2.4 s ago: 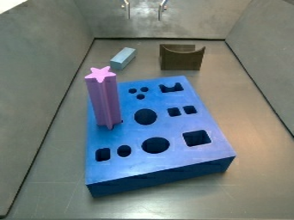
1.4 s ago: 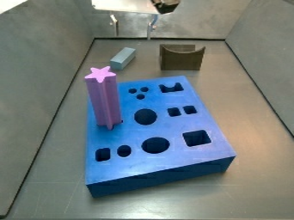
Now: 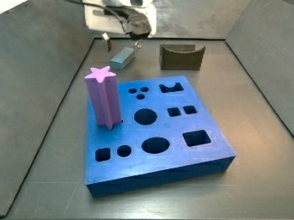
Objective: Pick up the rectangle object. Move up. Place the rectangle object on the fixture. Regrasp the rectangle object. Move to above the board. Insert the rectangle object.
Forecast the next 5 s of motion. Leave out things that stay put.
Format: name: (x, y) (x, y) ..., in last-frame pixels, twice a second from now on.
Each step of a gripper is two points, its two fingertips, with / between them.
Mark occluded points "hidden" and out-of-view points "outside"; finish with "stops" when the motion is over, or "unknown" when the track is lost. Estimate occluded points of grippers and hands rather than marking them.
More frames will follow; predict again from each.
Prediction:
light blue rectangular block: (123, 58) (123, 58) (123, 58) (123, 58) (123, 54) (121, 43) (120, 32) (119, 19) (118, 4) hidden hidden
gripper: (136, 55)/(112, 52) (135, 63)/(112, 59) (129, 63)/(119, 61) (130, 62)/(119, 61) (131, 60)/(120, 59) (130, 50)/(119, 49) (130, 37)/(118, 36) (129, 21)/(117, 20) (128, 3)/(115, 3) outside outside

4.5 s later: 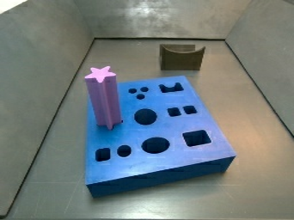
light blue rectangular block: hidden hidden hidden hidden (177, 1) (179, 1) (182, 9) (181, 29) (182, 41) (180, 50) (180, 52)
gripper: outside outside outside outside (182, 2)/(169, 2) (189, 3)/(176, 3) (190, 10)/(177, 10) (188, 35)/(175, 35) (188, 48)/(176, 47) (196, 47)/(169, 46) (200, 28)/(172, 26)

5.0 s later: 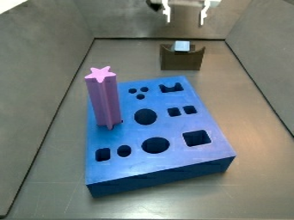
gripper: (200, 28)/(172, 26) (205, 9)/(175, 5) (211, 2)/outside (211, 3)/outside (210, 4)/outside (208, 3)/outside (208, 3)/outside (207, 1)/outside outside outside outside

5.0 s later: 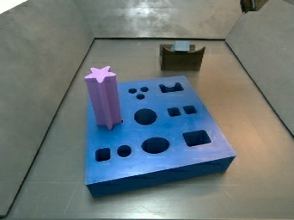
light blue rectangular block: (180, 52) (180, 52) (180, 52) (180, 52) (180, 52) hidden (183, 27) (183, 7) hidden hidden (168, 1)
gripper: outside outside (197, 22)/(168, 21) (194, 39)/(167, 39) (194, 48)/(168, 49) (185, 52)/(174, 52) (187, 32)/(175, 32) (191, 9)/(178, 8) outside outside outside

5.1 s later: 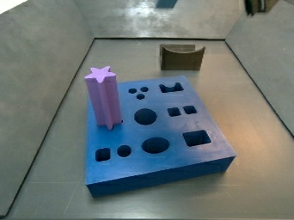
light blue rectangular block: (168, 1) (149, 18) (143, 25) (141, 28) (140, 30) (142, 36) (156, 61) (177, 84) (198, 102) (200, 99) (204, 99)
gripper: outside (157, 22)/(135, 21) (153, 29)/(130, 28) (154, 32)/(131, 30) (154, 34)/(131, 31) (154, 34)/(131, 32) (170, 66)/(146, 65) (193, 88)/(167, 86) (212, 102)/(186, 101) (213, 104)/(188, 106) (217, 96)/(193, 99)

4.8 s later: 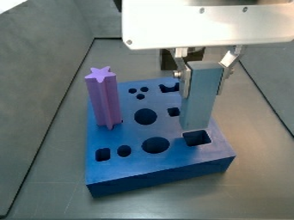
light blue rectangular block: (200, 95) (210, 105) (211, 102) (210, 94) (212, 86) (212, 89) (209, 98) (208, 103) (205, 114) (203, 120) (200, 127)
gripper: (213, 92)/(189, 95) (222, 100)/(198, 106) (222, 103)/(195, 111) (221, 86)/(196, 94) (222, 83)/(196, 90) (225, 85)/(199, 91) (221, 100)/(196, 105) (221, 100)/(196, 106) (217, 110)/(194, 115) (216, 112)/(192, 117) (211, 119)/(189, 124)

